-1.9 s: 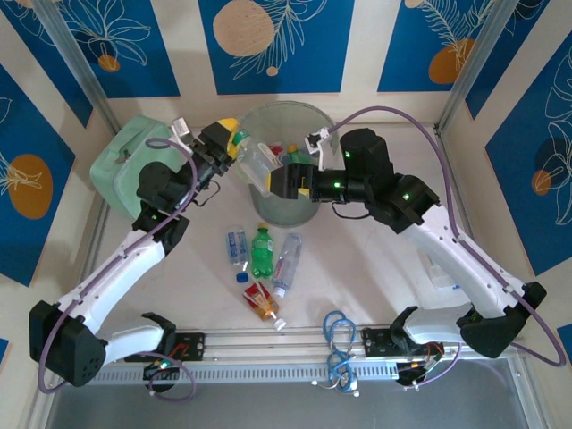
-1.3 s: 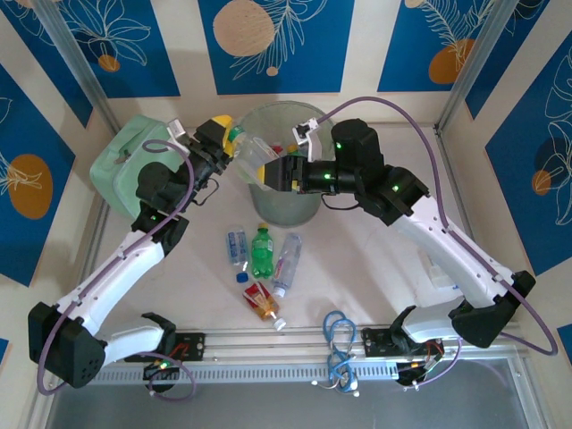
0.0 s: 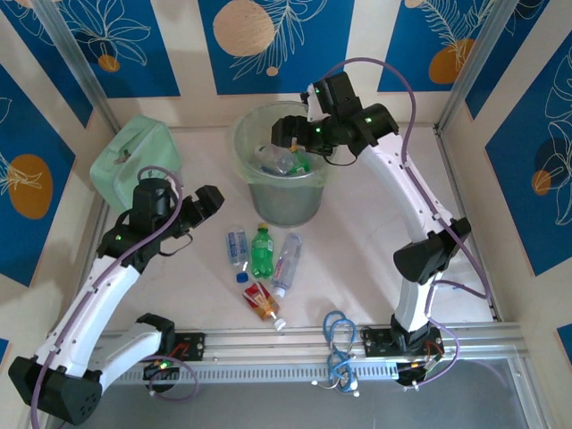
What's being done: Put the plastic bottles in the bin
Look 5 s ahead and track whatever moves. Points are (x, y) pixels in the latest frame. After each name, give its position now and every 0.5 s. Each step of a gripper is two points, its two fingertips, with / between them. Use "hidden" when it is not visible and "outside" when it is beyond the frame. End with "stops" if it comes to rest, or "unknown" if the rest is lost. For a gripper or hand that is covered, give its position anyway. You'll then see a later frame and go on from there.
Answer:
clear bottle with blue cap: (238, 252) (238, 252) (238, 252) (238, 251) (234, 248) (231, 224) (230, 187) (228, 149) (228, 135) (229, 136) (249, 139)
robot's left gripper: (199, 213)/(220, 196) (213, 233)/(237, 220) (221, 237)/(246, 229) (223, 238)/(245, 231) (226, 236)/(241, 232) (202, 208)/(215, 199) (206, 151)/(209, 138) (210, 125)/(205, 114) (208, 122)/(201, 112) (208, 123)/(201, 113) (209, 143)/(208, 120)
robot's right gripper: (276, 140)/(303, 145) (273, 159)/(301, 157) (281, 191)/(308, 189) (277, 195)/(303, 193) (277, 194)/(304, 192) (273, 189)/(298, 189) (252, 172)/(279, 177) (243, 145)/(268, 158) (226, 141)/(245, 154) (227, 138)/(241, 149) (244, 128)/(257, 139)

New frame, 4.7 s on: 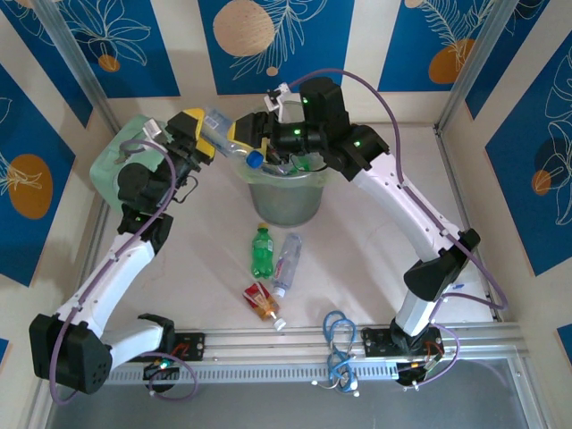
clear bottle with blue cap: (229, 137) (263, 141) (297, 146) (317, 148) (317, 148) (316, 147) (316, 147) (316, 147) (316, 147) (318, 145) (321, 140)
green bottle with yellow cap: (262, 253) (262, 253) (262, 253) (262, 253) (262, 253) (262, 253) (262, 253) (261, 253) (258, 254) (260, 235) (267, 202)
robot's left gripper: (212, 129)/(201, 112) (198, 147)/(203, 124) (198, 181)/(211, 158) (222, 230)/(237, 216) (219, 249)/(234, 234) (214, 263)/(229, 245) (222, 271)/(240, 254) (242, 258)/(267, 243) (247, 259)/(270, 248) (248, 258)/(264, 252) (259, 217)/(275, 217)
robot's right gripper: (229, 137)/(242, 148) (269, 122)/(281, 134) (306, 107)/(325, 121) (308, 110)/(329, 122) (308, 120)/(327, 127) (299, 116)/(317, 123) (292, 117)/(311, 122) (314, 200)/(334, 202) (313, 205)/(333, 209) (311, 200)/(331, 205) (317, 174)/(335, 181)

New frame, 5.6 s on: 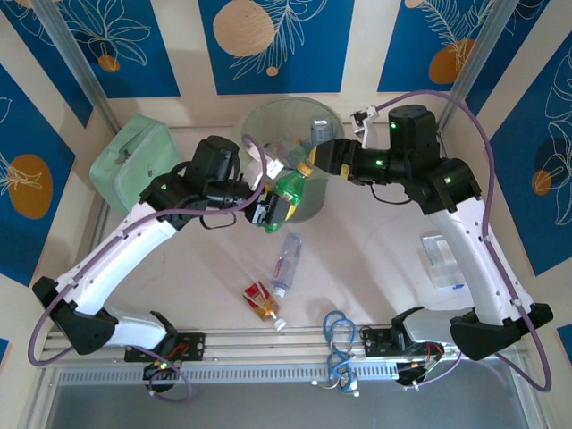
green bottle with yellow cap: (285, 198) (284, 201) (285, 199) (284, 146) (282, 132) (281, 130) stops
robot's left gripper: (282, 199)/(293, 209) (282, 202)/(292, 213) (279, 199)/(293, 213) (220, 167)/(254, 173) (193, 190)/(226, 182) (200, 210)/(228, 198) (206, 227)/(230, 213) (213, 265)/(233, 246) (232, 295)/(256, 275) (239, 300)/(263, 280) (248, 301)/(268, 282)
robot's right gripper: (311, 158)/(327, 164) (294, 171)/(309, 175) (296, 174)/(304, 175) (310, 120)/(317, 124) (310, 82)/(316, 88) (304, 80)/(318, 94) (301, 89)/(318, 101) (296, 196)/(317, 197) (313, 226)/(336, 228) (327, 221)/(351, 225) (328, 219)/(351, 225)

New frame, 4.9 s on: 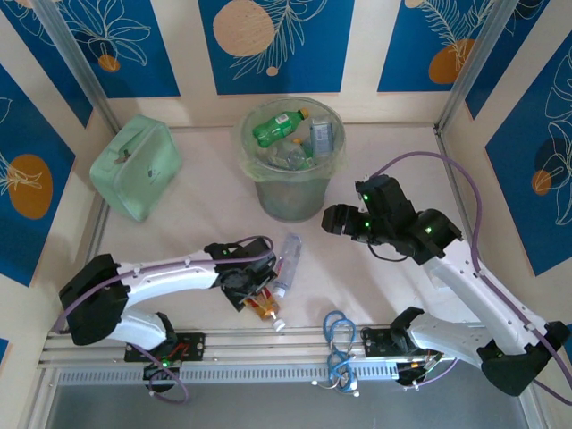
amber bottle with red label: (264, 304) (263, 301) (244, 259) (240, 177) (262, 155) (269, 145) (269, 143) (275, 137) (283, 130) (282, 159) (281, 165)
robot's left gripper: (247, 301)/(269, 281) (250, 297)/(264, 283) (228, 255)/(238, 240) (222, 174)/(225, 159) (246, 152)/(246, 137) (256, 142)/(253, 127) (258, 141)/(254, 126) (225, 150)/(231, 123) (199, 164)/(214, 145) (202, 168)/(218, 152) (220, 202)/(237, 193)
robot's right gripper: (328, 220)/(352, 225) (326, 218)/(348, 223) (308, 201)/(329, 205) (276, 192)/(293, 194) (274, 181)/(290, 184) (280, 168)/(294, 173) (283, 166)/(290, 169) (294, 139)/(300, 142) (294, 146)/(301, 149) (293, 144)/(314, 153) (286, 210)/(311, 209)

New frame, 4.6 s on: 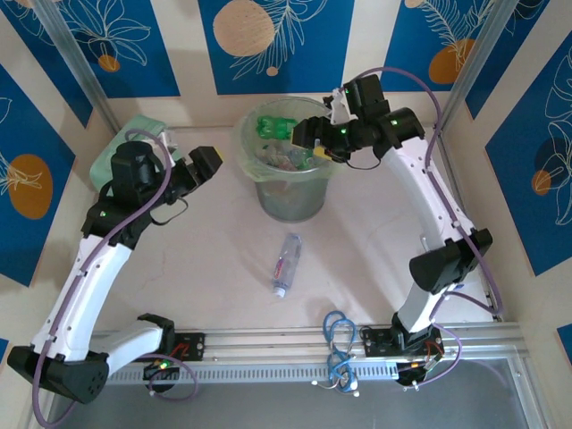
clear bottle with white cap: (287, 264) (287, 264) (287, 264) (287, 264) (287, 265) (277, 254) (258, 220) (243, 203) (237, 202) (233, 195) (218, 169)
robot's left gripper: (205, 170)/(221, 156) (217, 203)/(235, 193) (208, 205)/(226, 193) (204, 207)/(224, 194) (201, 210)/(222, 196) (197, 210)/(219, 194) (225, 180)/(233, 161) (239, 176)/(240, 162) (242, 170)/(240, 160) (241, 164)/(239, 156) (200, 143)/(195, 131)
robot's right gripper: (294, 143)/(315, 151) (285, 235)/(311, 234) (277, 269)/(307, 271) (272, 273)/(299, 274) (276, 277)/(296, 277) (273, 273)/(289, 272) (244, 235)/(258, 231) (233, 220)/(245, 216) (230, 225)/(241, 221) (229, 222)/(241, 217) (241, 205)/(260, 207)

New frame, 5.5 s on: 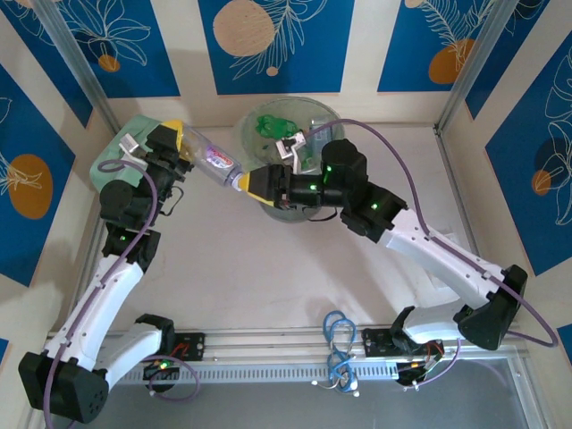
clear bottle with white cap: (209, 157) (237, 141) (265, 125) (286, 117) (282, 141) (279, 155) stops
robot's left gripper: (188, 133)/(178, 122) (188, 132)/(178, 121) (192, 142)/(187, 118) (180, 173)/(196, 153) (186, 180)/(204, 161) (183, 182)/(204, 165) (182, 186)/(204, 170) (180, 188)/(203, 172) (163, 183)/(192, 168) (150, 221)/(183, 215) (150, 214)/(182, 209)
robot's right gripper: (240, 184)/(248, 190) (234, 178)/(240, 183) (263, 155)/(267, 158) (310, 138)/(315, 141) (311, 140)/(331, 149) (326, 142)/(342, 145) (275, 156)/(285, 156) (280, 158)/(291, 159) (321, 151)/(354, 150) (383, 217)/(417, 226) (373, 207)/(405, 211)

